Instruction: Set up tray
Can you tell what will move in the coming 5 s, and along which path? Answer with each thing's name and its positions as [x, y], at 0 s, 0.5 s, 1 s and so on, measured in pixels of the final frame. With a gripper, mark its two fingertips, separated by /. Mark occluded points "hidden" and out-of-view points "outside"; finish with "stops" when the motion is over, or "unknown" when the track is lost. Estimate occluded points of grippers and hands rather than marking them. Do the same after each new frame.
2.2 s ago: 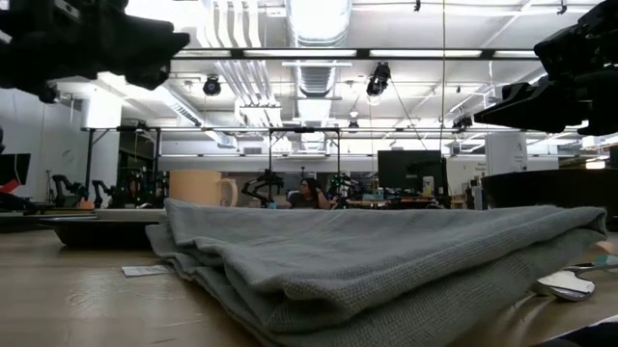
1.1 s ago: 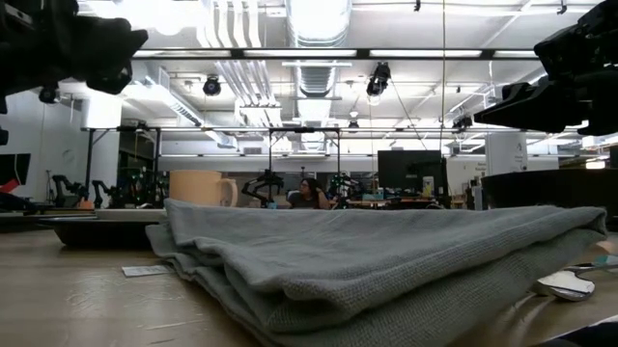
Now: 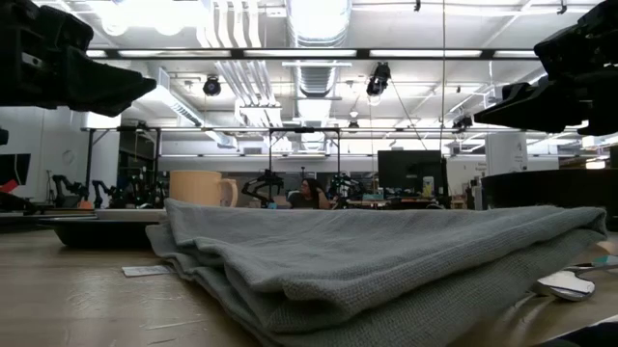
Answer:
robot's left gripper: [152, 90]/[143, 86] [153, 98]/[144, 95] [155, 104]/[146, 101] [152, 81]/[143, 77] [151, 81]/[142, 77] [151, 81]/[142, 77] [151, 82]/[142, 77] [151, 83]/[142, 78] [153, 96]/[144, 92] [155, 112]/[146, 109] [158, 102]/[150, 98]
robot's right gripper: [480, 122]/[473, 121] [480, 122]/[473, 121] [480, 122]/[473, 121] [480, 122]/[473, 121] [480, 122]/[473, 121] [480, 122]/[473, 121] [480, 121]/[473, 120] [474, 101]/[468, 101] [481, 14]/[476, 24] outside/[471, 3] outside

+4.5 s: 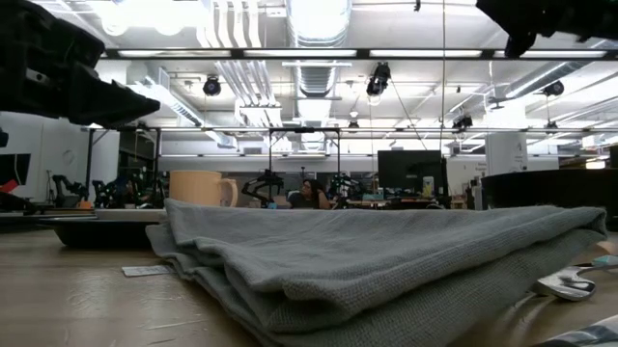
dark bowl: [564, 203] [564, 203] [564, 203] [564, 203] [564, 203] [564, 203] [564, 203] [564, 203] [564, 203] [568, 203] [545, 176]
robot's left gripper: [155, 112]/[146, 109] [158, 102]/[150, 98] [161, 65]/[153, 58] [156, 99]/[146, 94] [155, 102]/[146, 97] stops
robot's right gripper: outside/[471, 3] outside [474, 7]/[468, 18] [498, 31]/[491, 43] [525, 27]/[515, 42] [541, 53]/[531, 66] [568, 84]/[554, 92] [582, 132]/[570, 137] [588, 176]/[576, 177] [584, 185]/[582, 185] [559, 157]/[559, 157]

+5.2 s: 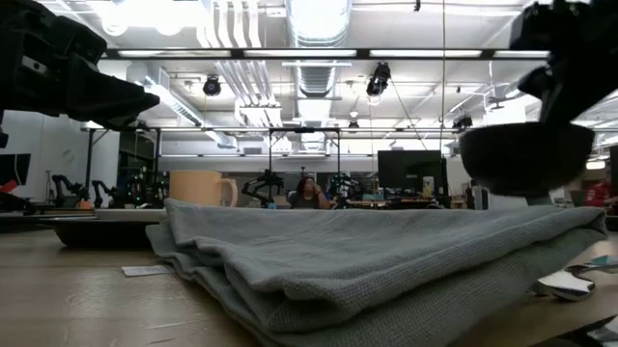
dark bowl: [527, 158] [445, 120] [356, 113] [323, 109] [290, 106] [255, 131] [237, 158] [235, 170] [234, 171] stops
robot's left gripper: [155, 105]/[146, 100] [155, 105]/[146, 101] [155, 105]/[146, 100] [155, 106]/[146, 102] [156, 107]/[146, 103] [156, 112]/[146, 107] [156, 115]/[146, 111] stops
robot's right gripper: [537, 136]/[537, 136] [453, 103]/[453, 103] [363, 97]/[363, 97] [321, 105]/[321, 105] [303, 95]/[303, 95] [281, 127]/[281, 127] [271, 162]/[271, 162] [271, 166]/[271, 166] [273, 168]/[273, 168] [268, 164]/[268, 164] [268, 170]/[268, 170]

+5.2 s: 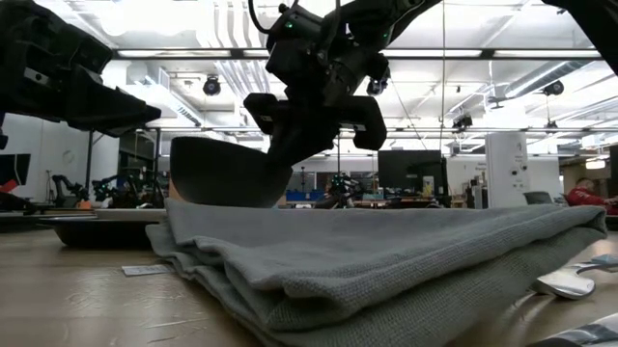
dark bowl: [231, 173] [226, 183] stops
robot's right gripper: [269, 172]/[269, 172] [271, 174]/[269, 174] [272, 174]/[265, 172] [272, 176]/[261, 173] [274, 174]/[260, 170] [277, 168]/[263, 164] [277, 161]/[264, 157] [289, 129]/[275, 127] [305, 132]/[292, 133] [321, 136]/[308, 141] [315, 147]/[309, 156]

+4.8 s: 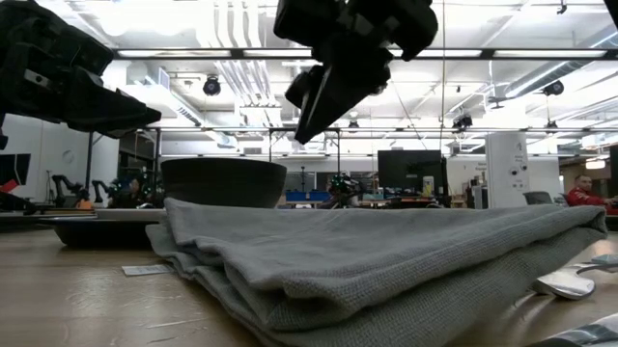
folded gray cloth napkin: [372, 264] [372, 264] [372, 264] [372, 264] [372, 264] [372, 264] [372, 264] [374, 264] [376, 264] [380, 248] [374, 216]
robot's right gripper: [313, 134]/[303, 142] [317, 165]/[316, 176] [323, 169]/[329, 181] [377, 186]/[382, 199] [378, 183]/[384, 200] [374, 173]/[385, 202] [341, 171]/[360, 208] [332, 231]/[353, 256] [336, 239]/[342, 247] [335, 220]/[335, 220] [348, 164]/[348, 164]

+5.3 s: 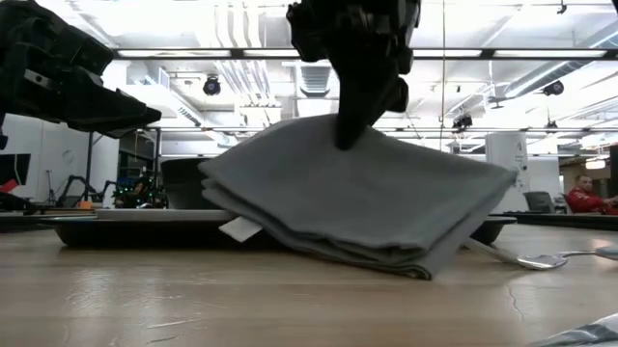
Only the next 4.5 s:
folded gray cloth napkin: [358, 193] [347, 168] [376, 171] [416, 180] [409, 188] [401, 195] [394, 202] [394, 203] [394, 204] [388, 211]
robot's right gripper: [347, 147]/[347, 147] [340, 111]/[340, 111] [360, 138]/[360, 138] [408, 139]/[408, 139] [402, 134]/[402, 134] [392, 167]/[392, 167] [408, 196]/[408, 196] [403, 191]/[406, 193] [423, 188]/[431, 192] [399, 146]/[405, 152]

